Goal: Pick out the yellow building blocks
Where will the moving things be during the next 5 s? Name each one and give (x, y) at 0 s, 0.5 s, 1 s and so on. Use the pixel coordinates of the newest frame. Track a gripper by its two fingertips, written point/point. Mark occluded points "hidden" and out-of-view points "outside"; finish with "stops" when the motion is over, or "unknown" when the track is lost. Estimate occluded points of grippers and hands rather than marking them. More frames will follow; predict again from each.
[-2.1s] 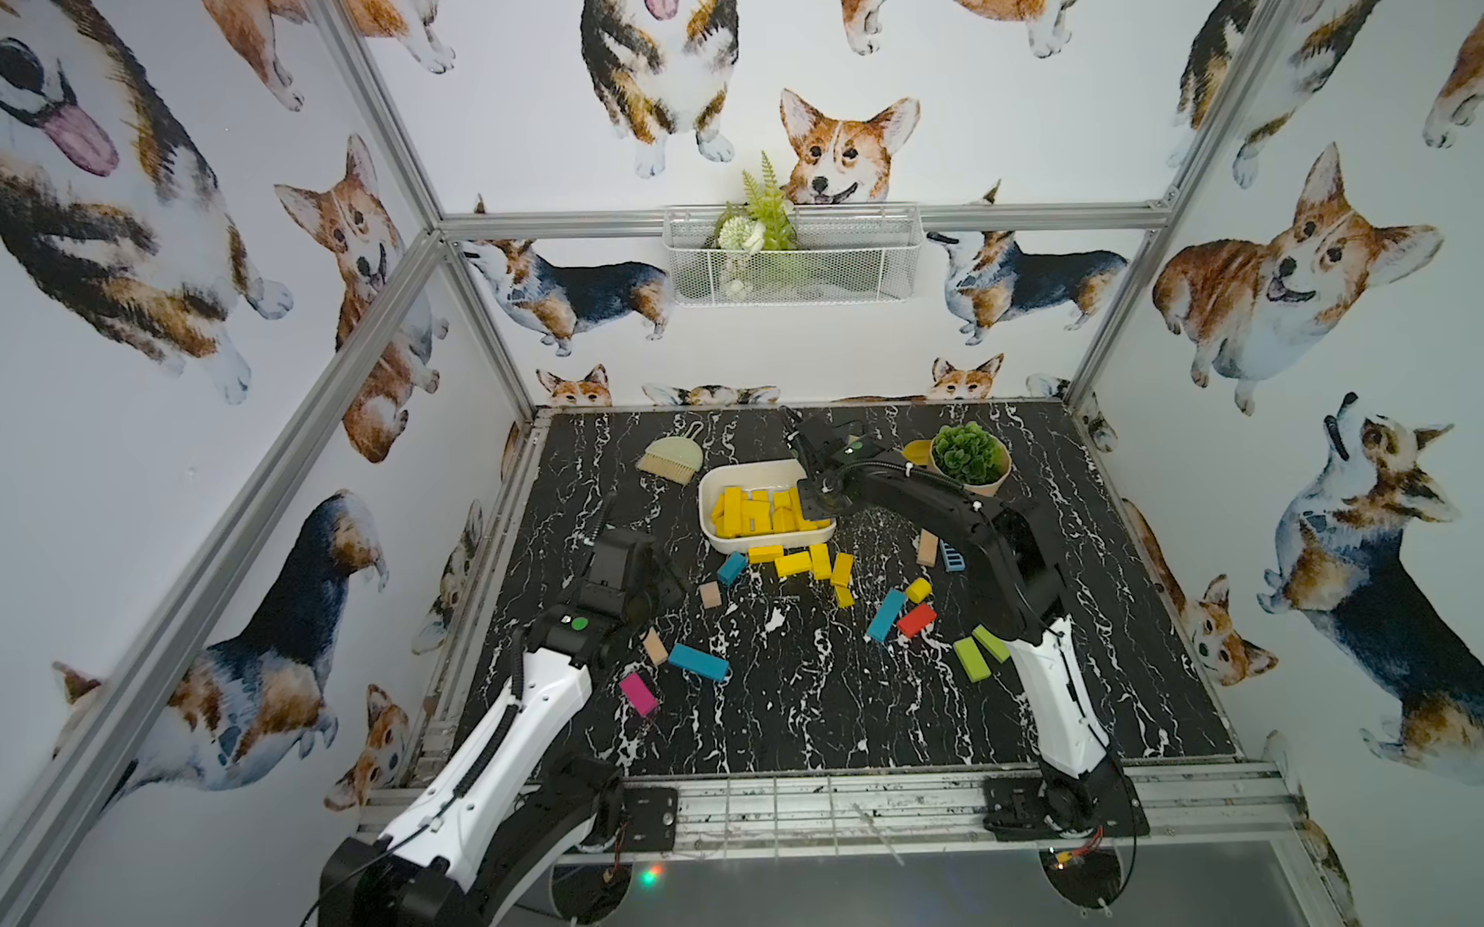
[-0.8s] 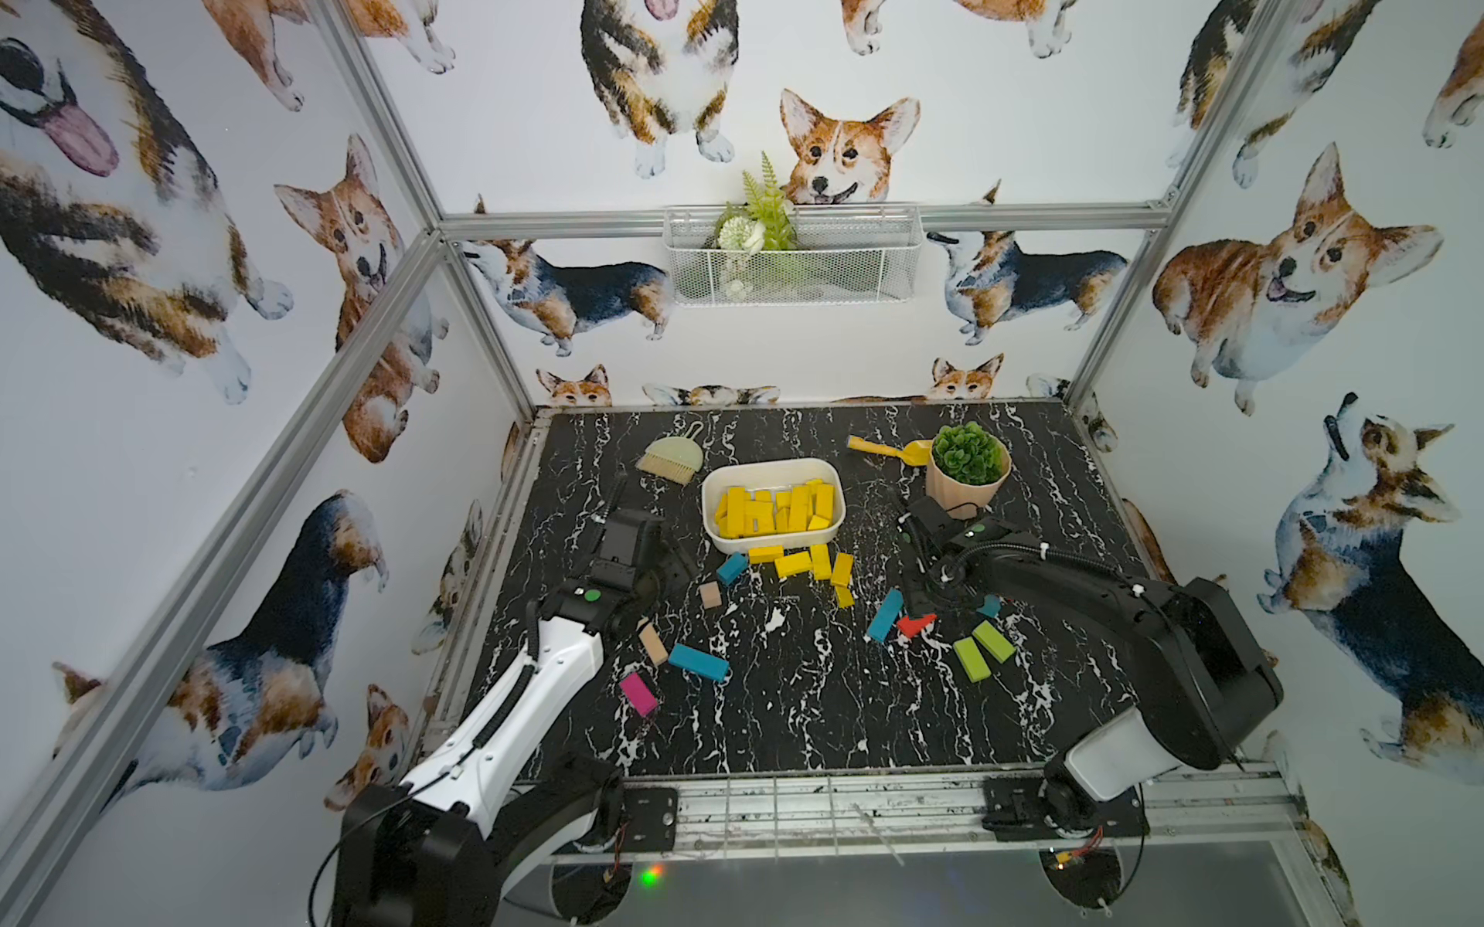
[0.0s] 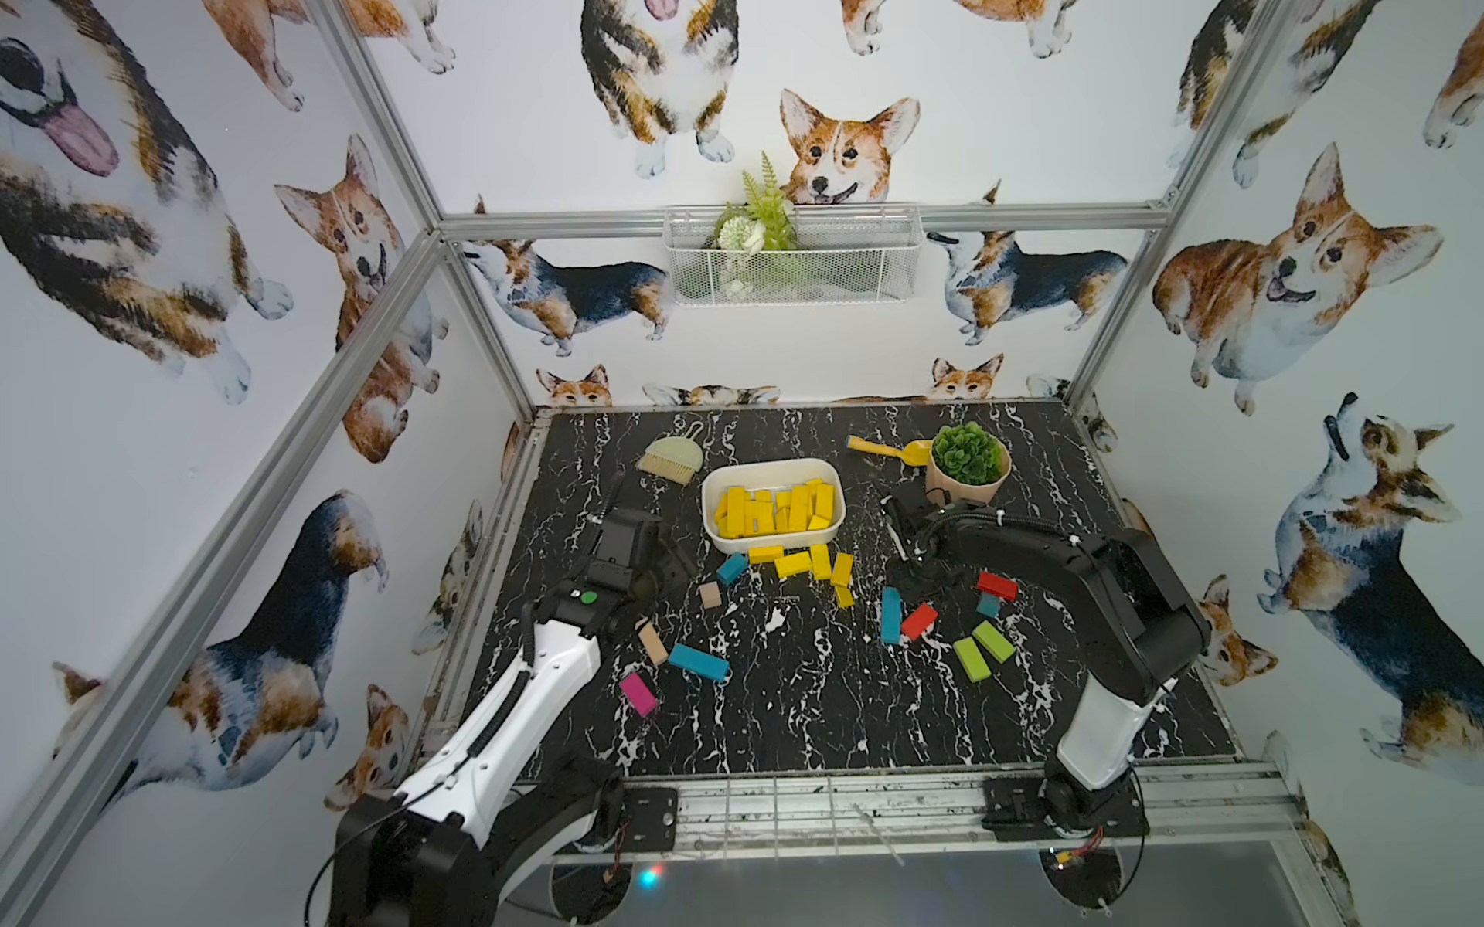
left gripper: (656, 591)/(679, 579) (659, 596)/(682, 584) (663, 604)/(686, 592) (677, 603)/(700, 588) (750, 608)/(773, 590) (836, 621)/(859, 604) (843, 610)/(867, 599) (830, 596)/(856, 589) (832, 599)/(854, 592) stops
right gripper: (907, 596)/(927, 586) (882, 564)/(903, 556) (829, 520)/(851, 514) (811, 511)/(836, 506) (857, 532)/(884, 527) (944, 581)/(970, 573) (982, 598)/(1007, 588) (997, 610)/(1020, 598) stops

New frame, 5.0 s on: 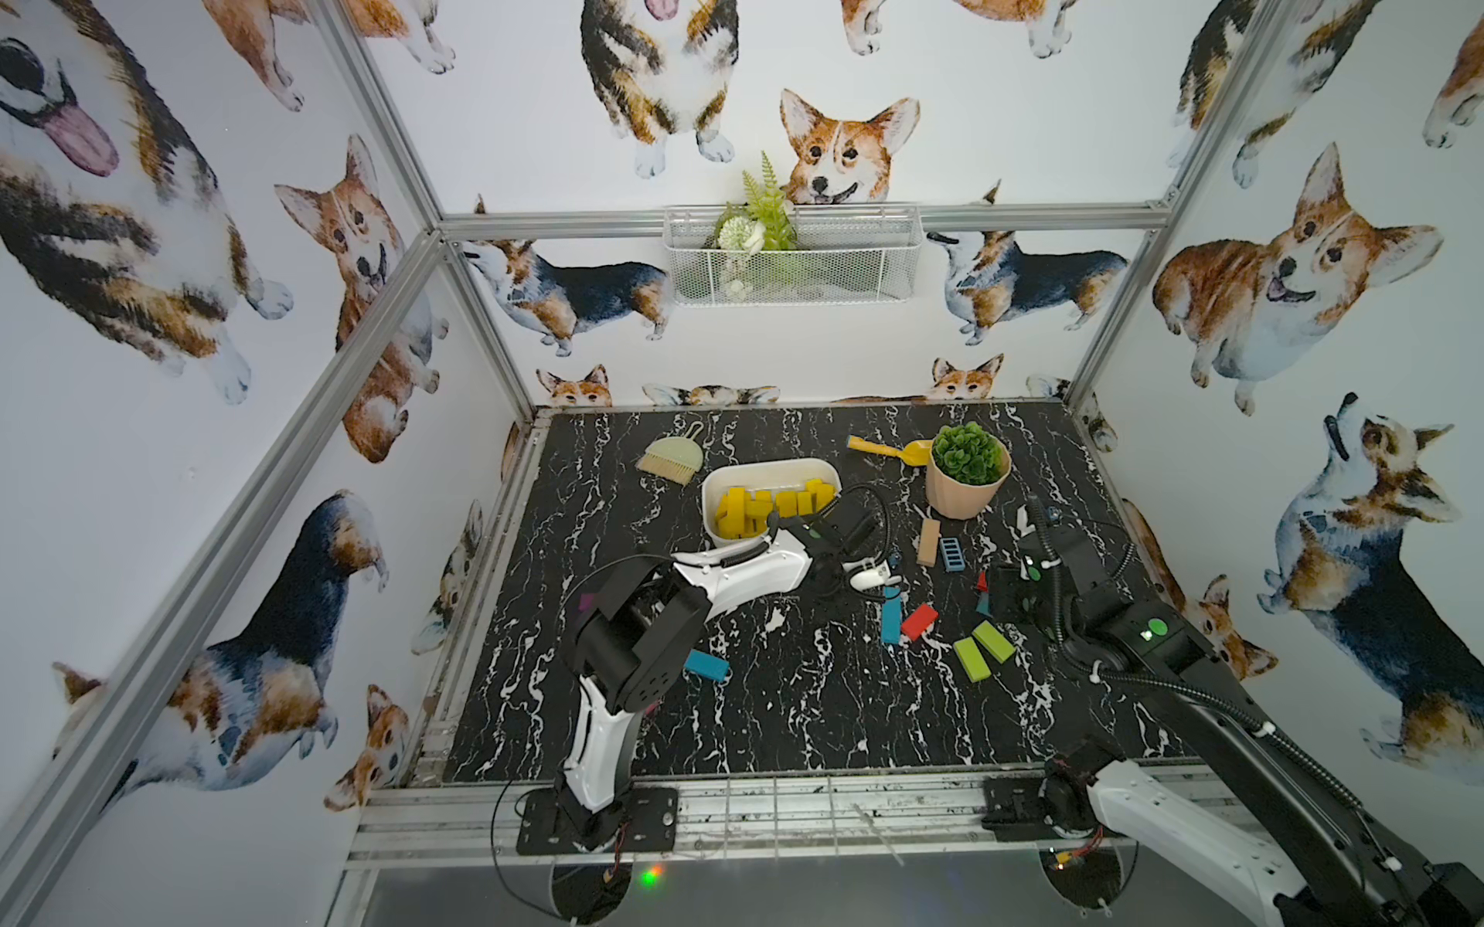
yellow rectangular block: hidden hidden (842, 568) (842, 568) (842, 568) (842, 571) (840, 572) (847, 576) (843, 537) (811, 515) (805, 514)
left gripper: (832, 610)/(851, 603) (796, 569)/(815, 564) (751, 522)/(772, 520) (756, 531)/(777, 526) (726, 538)/(753, 528) (697, 586)/(721, 571) (673, 605)/(696, 591) (670, 607)/(693, 593) (684, 605)/(707, 589) (690, 579)/(714, 565) (703, 524)/(724, 511)
right gripper: (995, 612)/(1018, 600) (990, 609)/(1014, 598) (980, 602)/(1006, 593) (974, 596)/(999, 586) (900, 582)/(926, 574) (844, 571)/(871, 570) (831, 568)/(856, 570) (836, 572)/(858, 572) (831, 530)/(852, 530) (800, 506)/(823, 506) (791, 507)/(823, 505)

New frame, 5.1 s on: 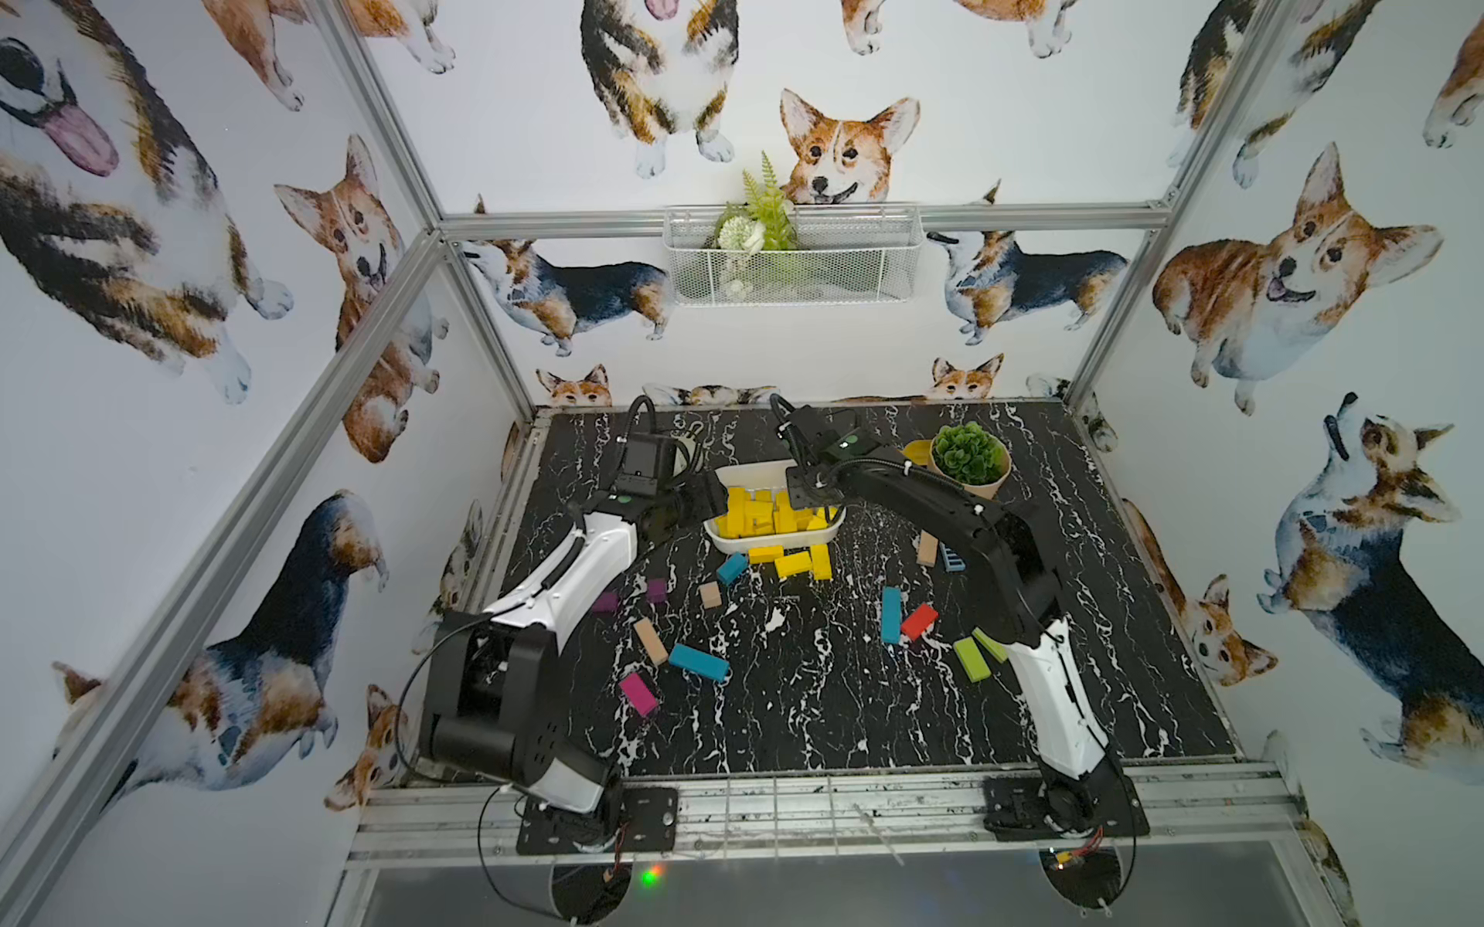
white tub: (772, 508) (756, 508) (741, 509) (728, 510) stops
small yellow block: (821, 521) (807, 518) (793, 515) (781, 512) (780, 512) (779, 512) (779, 512) (777, 514) (774, 517) (779, 512) hidden
small yellow block: (761, 528) (747, 530) (734, 532) (723, 533) (722, 533) (721, 533) (721, 533) (721, 533) (721, 533) (721, 533) hidden
yellow rectangular block: (805, 514) (790, 510) (775, 506) (763, 503) (761, 503) (761, 503) (761, 503) (761, 503) hidden (761, 508) hidden
long yellow block: (819, 561) (819, 562) (820, 562) (820, 563) (818, 563) (817, 564) (800, 537) (767, 513) (743, 521) (747, 514) hidden
left gripper: (705, 517)/(726, 503) (691, 513)/(713, 498) (677, 509)/(699, 493) (663, 511)/(686, 494) (650, 539)/(672, 521) (638, 557)/(659, 540) (637, 574)/(657, 557) (635, 593)/(656, 577) (626, 596)/(648, 580) (633, 577)/(656, 561) (719, 582)/(742, 567)
right gripper: (791, 508)/(823, 505) (798, 523)/(829, 522) (806, 539)/(835, 538) (811, 552)/(838, 552) (807, 555)/(832, 553) (806, 557)/(828, 555) (788, 528)/(809, 526) (755, 505)/(776, 502) (729, 514)/(755, 512) (728, 489)/(761, 487) (839, 552)/(867, 548)

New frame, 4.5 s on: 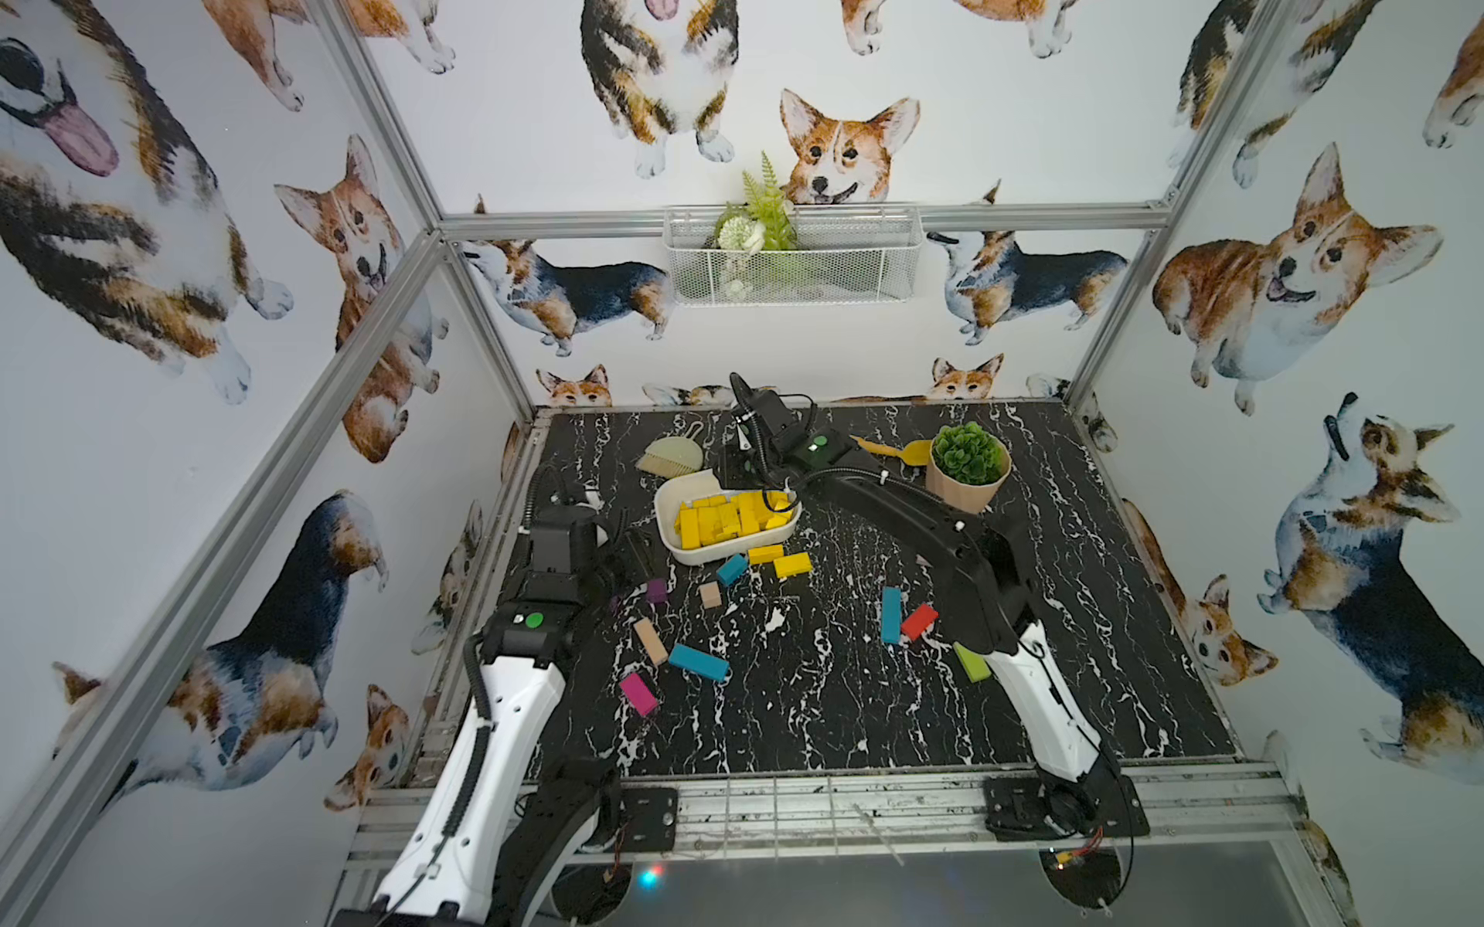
wide yellow block: (793, 563) (793, 563) (792, 565) (788, 565) (786, 565) (782, 584) (744, 563) (708, 537) (708, 534) (700, 531) (696, 531)
left gripper: (633, 577)/(656, 561) (719, 582)/(742, 567) (776, 581)/(803, 567) (789, 577)/(818, 564) (788, 575)/(814, 563) (785, 591)/(810, 580) (739, 564)/(765, 554) (695, 533)/(722, 523) (697, 527)/(727, 517) (663, 542)/(694, 530) (627, 594)/(652, 579)
right gripper: (728, 489)/(761, 487) (839, 552)/(867, 548) (914, 598)/(938, 590) (937, 616)/(960, 607) (939, 619)/(962, 610) (935, 619)/(959, 610) (926, 613)/(951, 604) (916, 607)/(942, 597) (898, 597)/(923, 589) (823, 573)/(849, 568) (759, 570)/(785, 566)

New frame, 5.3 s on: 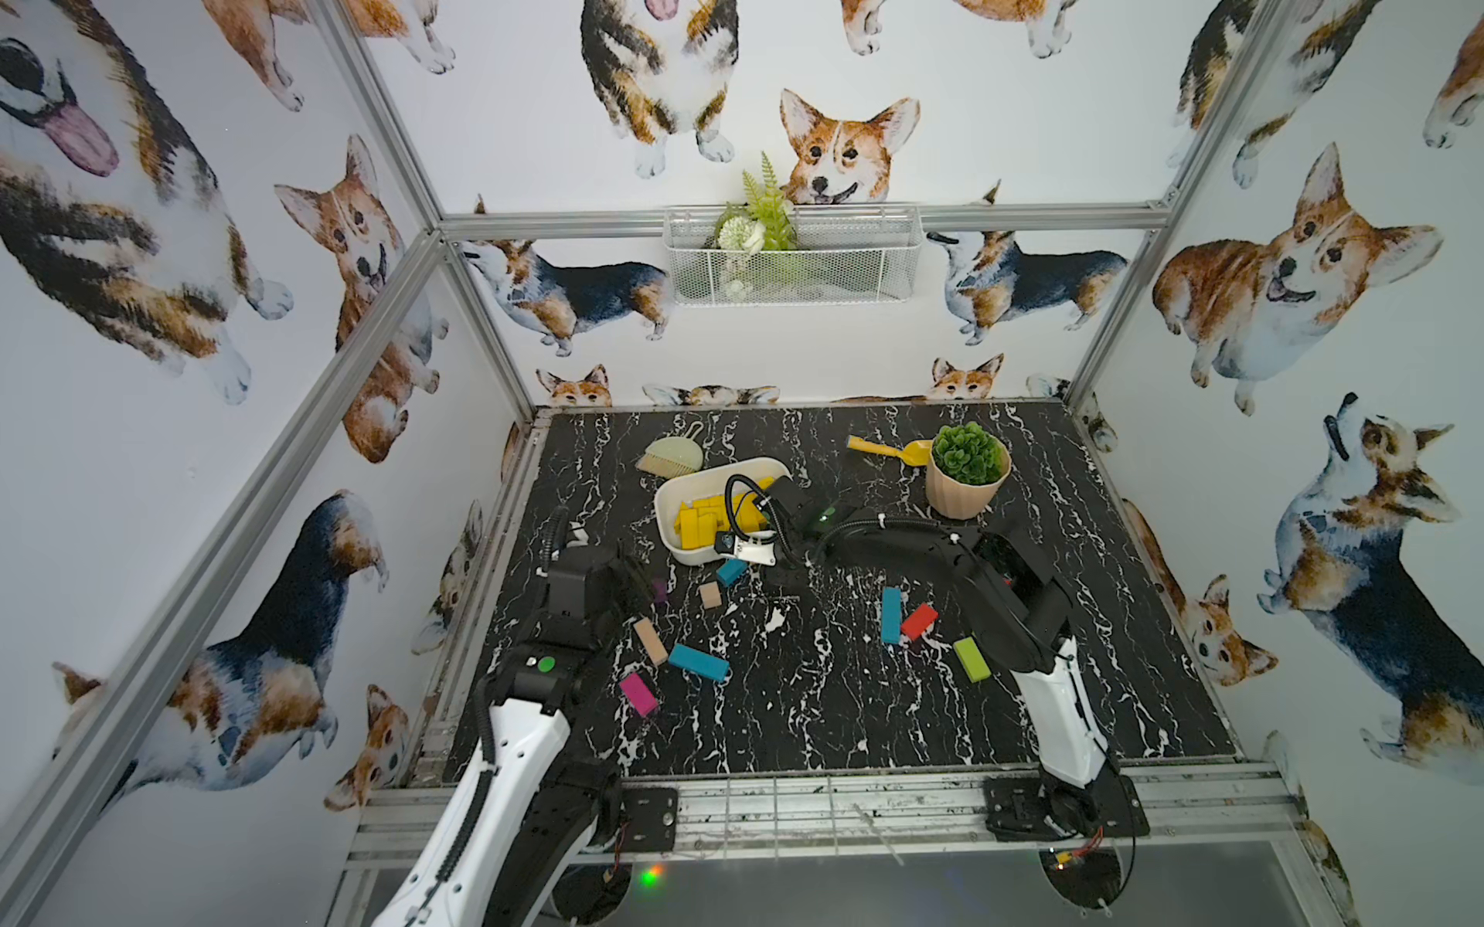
short yellow block: hidden hidden hidden hidden (756, 547) hidden hidden (716, 510) stops
left gripper: (633, 610)/(656, 593) (633, 610)/(656, 593) (634, 608)/(657, 591) (634, 605)/(658, 589) (635, 603)/(658, 586) (628, 616)/(652, 600) (631, 614)/(654, 598) (617, 584)/(642, 572) (619, 576)/(646, 566) (622, 568)/(649, 560) (635, 570)/(665, 563)
right gripper: (756, 570)/(784, 563) (756, 564)/(780, 557) (756, 559)/(779, 551) (756, 553)/(779, 544) (756, 547)/(779, 538) (710, 519)/(733, 510) (698, 519)/(730, 508) (798, 545)/(826, 538) (871, 555)/(898, 549) (944, 565)/(970, 560) (992, 570)/(1018, 565)

